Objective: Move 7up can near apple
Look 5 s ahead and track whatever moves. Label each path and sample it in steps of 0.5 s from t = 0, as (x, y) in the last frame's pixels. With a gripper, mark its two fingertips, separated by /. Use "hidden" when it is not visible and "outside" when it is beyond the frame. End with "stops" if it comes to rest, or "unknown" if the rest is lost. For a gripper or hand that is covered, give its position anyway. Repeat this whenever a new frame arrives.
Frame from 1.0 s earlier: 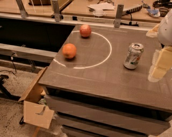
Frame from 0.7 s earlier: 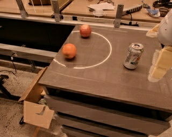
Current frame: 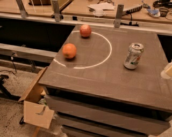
silver 7up can: (134, 56) (134, 56) (134, 56) (134, 56) (134, 56) (134, 56) (131, 56) (126, 52) (117, 40) (107, 34) (102, 31)
robot gripper with yellow fingers: (163, 76)/(171, 36) (160, 77)/(171, 40) (157, 79)/(171, 44) (154, 77)/(171, 44) (145, 73)/(166, 44) (135, 73)/(153, 48) (126, 67)/(140, 50) (120, 57)/(129, 48) (112, 45)/(120, 36) (102, 39)/(110, 30) (98, 35)/(105, 27)

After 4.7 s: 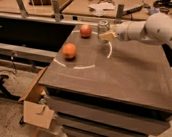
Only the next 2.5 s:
silver 7up can: (104, 32) (102, 31) (100, 29) (99, 28) (101, 28) (102, 28)
robot gripper with yellow fingers: (99, 36)/(106, 28) (97, 34)/(104, 27) (96, 32)/(102, 25) (95, 32)/(102, 24) (95, 36)/(105, 25) (96, 38)/(108, 25)

